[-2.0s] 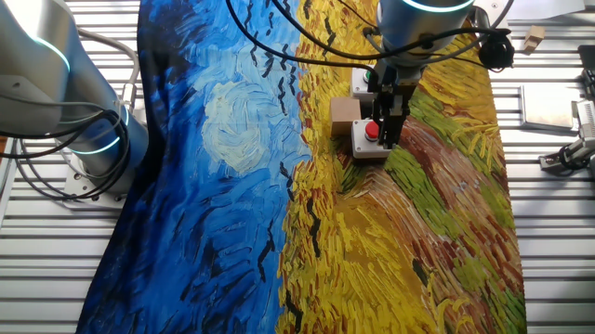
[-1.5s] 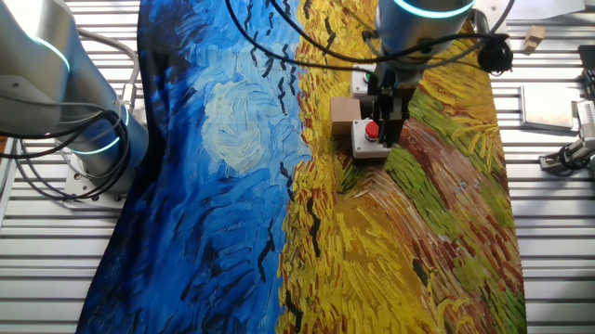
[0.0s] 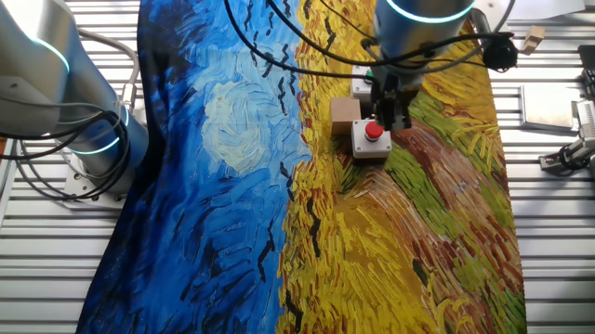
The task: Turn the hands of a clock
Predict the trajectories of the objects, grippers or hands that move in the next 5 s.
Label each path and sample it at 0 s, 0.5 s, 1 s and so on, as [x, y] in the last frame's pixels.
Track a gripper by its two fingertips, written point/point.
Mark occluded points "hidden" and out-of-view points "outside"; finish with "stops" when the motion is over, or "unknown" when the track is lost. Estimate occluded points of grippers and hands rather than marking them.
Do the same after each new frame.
gripper: [382, 122]/[382, 122] [414, 130]/[414, 130] [432, 140]/[432, 140] [430, 136]/[430, 136] [429, 136]/[429, 136] [430, 136]/[430, 136] [429, 136]/[429, 136] [428, 136]/[428, 136] [428, 136]/[428, 136] [428, 136]/[428, 136] [419, 108]/[419, 108]

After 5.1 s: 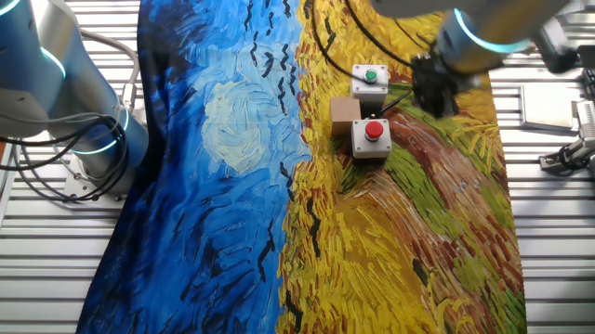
gripper: [416, 103]/[416, 103] [411, 83]/[411, 83] [410, 83]/[410, 83] [409, 73]/[409, 73] [404, 74]/[404, 74] [404, 74]/[404, 74] [403, 71]/[403, 71] [402, 75]/[402, 75] [402, 77]/[402, 77] [402, 76]/[402, 76] [402, 84]/[402, 84]

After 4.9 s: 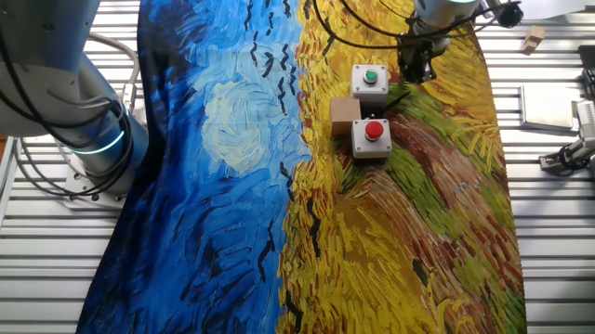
black clock hand: [391, 103] [391, 103] [391, 104] [393, 109] [395, 112] [395, 114] [395, 114] [395, 116] [395, 118] [394, 122] [393, 126]
gripper: [402, 82]/[402, 82] [402, 89]/[402, 89] [402, 96]/[402, 96] [403, 106]/[403, 106] [403, 110]/[403, 110] [403, 110]/[403, 110] [403, 110]/[403, 110] [405, 113]/[405, 113] [405, 118]/[405, 118] [404, 123]/[404, 123] [402, 129]/[402, 129]

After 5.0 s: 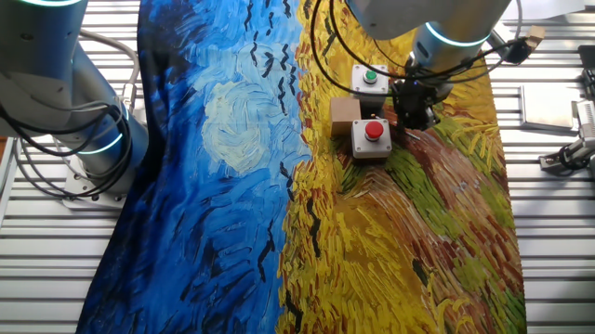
gripper: [402, 129]/[402, 129] [400, 132]/[400, 132] [399, 133]/[399, 133] [401, 131]/[401, 131] [400, 131]/[400, 131] [397, 137]/[397, 137] [400, 136]/[400, 136] [409, 131]/[409, 131] [408, 130]/[408, 130] [407, 128]/[407, 128] [424, 165]/[424, 165]

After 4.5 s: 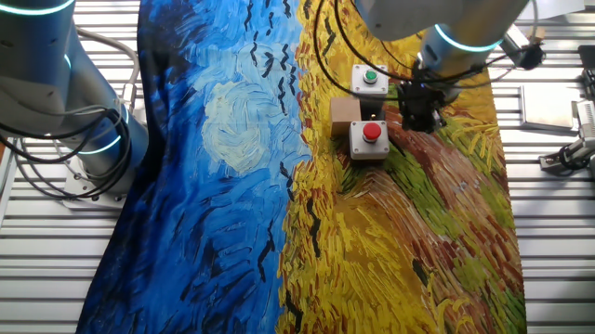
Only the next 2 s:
gripper: [407, 128]/[407, 128] [424, 165]/[424, 165] [427, 180]/[427, 180] [435, 197]/[435, 197] [441, 216]/[441, 216]

